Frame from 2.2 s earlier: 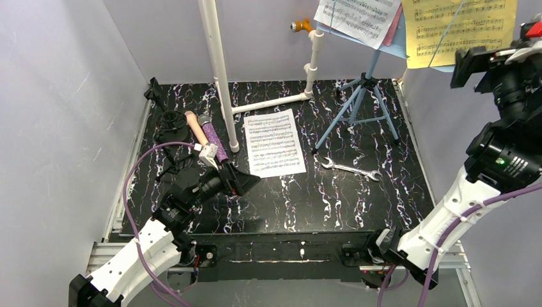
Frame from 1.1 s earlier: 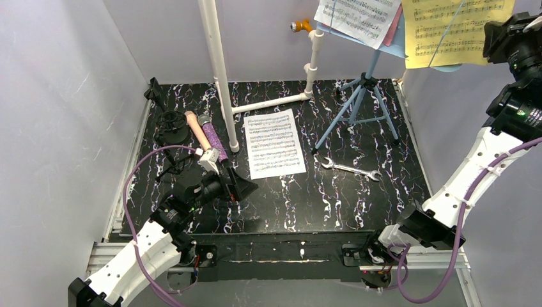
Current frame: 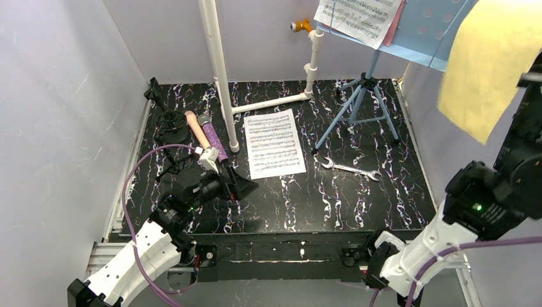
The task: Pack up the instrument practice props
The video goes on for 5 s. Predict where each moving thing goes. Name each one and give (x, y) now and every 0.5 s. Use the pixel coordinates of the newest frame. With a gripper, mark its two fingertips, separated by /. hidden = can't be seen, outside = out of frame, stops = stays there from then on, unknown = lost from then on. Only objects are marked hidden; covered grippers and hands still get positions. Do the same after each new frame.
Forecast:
yellow sheet music: (491, 61) (407, 102) (371, 149) (385, 143) (410, 133) (390, 142) (390, 140) (395, 138) (392, 139) (372, 134) (323, 138)
robot's left gripper: (243, 180)/(258, 184) (246, 179)/(260, 185) (250, 174)/(262, 185) (257, 173)/(269, 187) (279, 155)/(291, 182) (310, 105)/(327, 130) (341, 110)/(357, 139) (342, 109)/(359, 136) (349, 125)/(350, 127) (315, 107)/(315, 107) (286, 138)/(286, 138)
robot's right gripper: outside (440, 62)/(440, 62) (402, 116)/(402, 116) (442, 100)/(442, 100) (429, 96)/(429, 96) (423, 97)/(423, 97) (421, 97)/(421, 97) (421, 100)/(421, 100) (418, 104)/(418, 104) (396, 120)/(422, 108) (394, 122)/(407, 115)

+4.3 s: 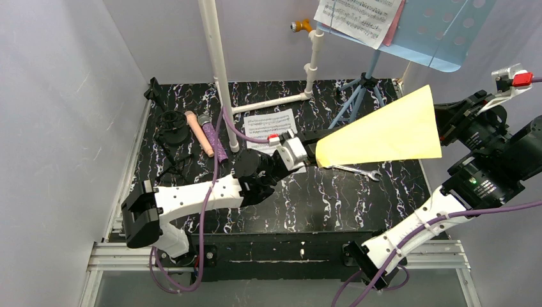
yellow sheet music: (387, 133) (338, 137) (292, 140) (285, 149) (274, 144) stops
robot's left gripper: (347, 124)/(347, 124) (295, 109)/(295, 109) (282, 140)/(282, 140) (270, 143)/(270, 143) (263, 134)/(263, 134) (255, 126)/(267, 129) (255, 130)/(278, 136) (268, 149)/(285, 155) (263, 163)/(278, 168) (253, 165)/(268, 170) (251, 166)/(266, 170)
robot's right gripper: (414, 107)/(417, 106) (404, 116)/(427, 107) (380, 133)/(392, 124) (373, 144)/(384, 135) (372, 146)/(383, 137) (371, 147)/(382, 138) (371, 139)/(381, 133) (348, 140)/(361, 126) (365, 78)/(385, 65) (351, 45)/(375, 39) (361, 38)/(389, 37)

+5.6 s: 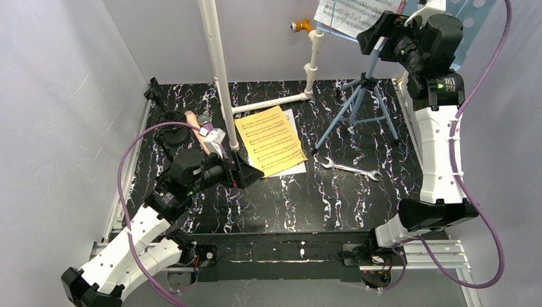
white sheet music: (358, 14) (357, 14) (356, 13) (354, 12) (383, 5) (377, 25) (321, 89) (314, 117) (307, 142) (296, 142) (289, 141)
robot's right gripper: (359, 35)/(385, 40) (359, 23)/(382, 27) outside outside outside (381, 21)/(381, 21) (335, 104)/(335, 104) (321, 134)/(321, 134) (311, 142)/(311, 142) (297, 144)/(297, 144) (293, 132)/(294, 132)

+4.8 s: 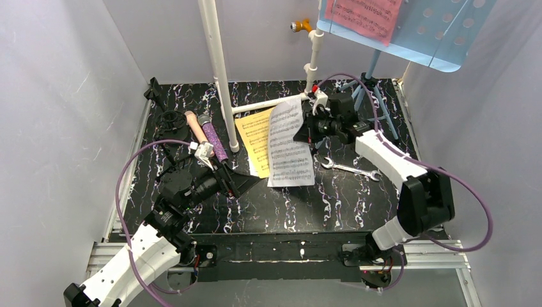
pink sheet music: (364, 14) (364, 14) (364, 14) (364, 14) (364, 14) (364, 14) (364, 14) (364, 14) (362, 14) (364, 8) (361, 3)
robot's right gripper: (294, 138)/(294, 138) (292, 132)/(295, 132) (279, 134)/(295, 122) (289, 127)/(305, 110) (314, 124)/(325, 99) (341, 89)/(361, 65) (373, 45)/(408, 27) (379, 19)/(415, 7) (379, 5)/outside outside outside

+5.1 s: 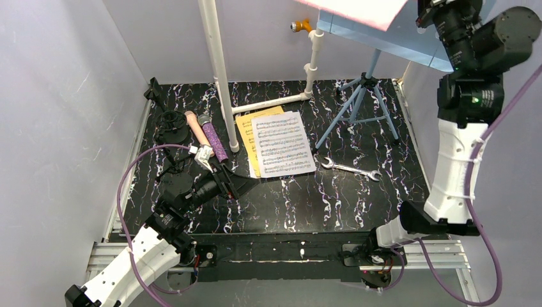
pink sheet music: (360, 3) (341, 75) (317, 139) (313, 177) (311, 185) (307, 187) (301, 185) (295, 179) (294, 168) (292, 154) (284, 143)
robot's left gripper: (248, 176)/(259, 181) (245, 172)/(256, 185) (252, 166)/(265, 185) (256, 170)/(271, 189) (266, 176)/(278, 197) (262, 170)/(277, 190) (264, 165)/(281, 178) (269, 168)/(273, 170) (271, 166)/(271, 166) (272, 135)/(272, 135) (270, 123)/(270, 123)
robot's right gripper: outside (371, 35)/(371, 35) (332, 111)/(332, 111) (318, 158)/(318, 158) (315, 169)/(315, 169) (312, 172)/(312, 172) (311, 175)/(311, 175) (311, 175)/(311, 175) (311, 176)/(312, 176) (323, 169)/(336, 164) (334, 169)/(351, 162)

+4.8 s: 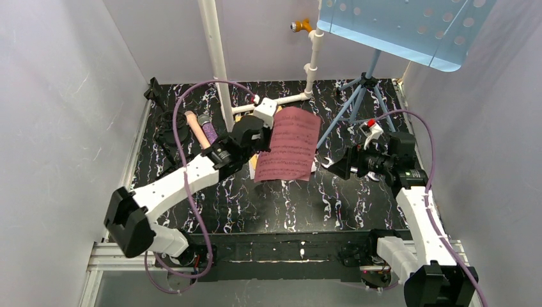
pink sheet music: (287, 145) (280, 142) (272, 144) stops
robot's left gripper: (271, 130)/(271, 130) (269, 120)/(269, 120) (264, 122)/(268, 123) (257, 123)/(280, 131) (271, 151)/(290, 161) (267, 171)/(283, 181) (263, 175)/(278, 185) (261, 176)/(276, 185) stops
robot's right gripper: (328, 168)/(343, 162) (335, 170)/(352, 163) (337, 168)/(354, 161) (338, 168)/(356, 162) (341, 167)/(359, 161) (343, 160)/(361, 152) (348, 142)/(368, 135) (354, 112)/(375, 107) (361, 88)/(383, 83) (365, 70)/(387, 65) (364, 64)/(382, 59)

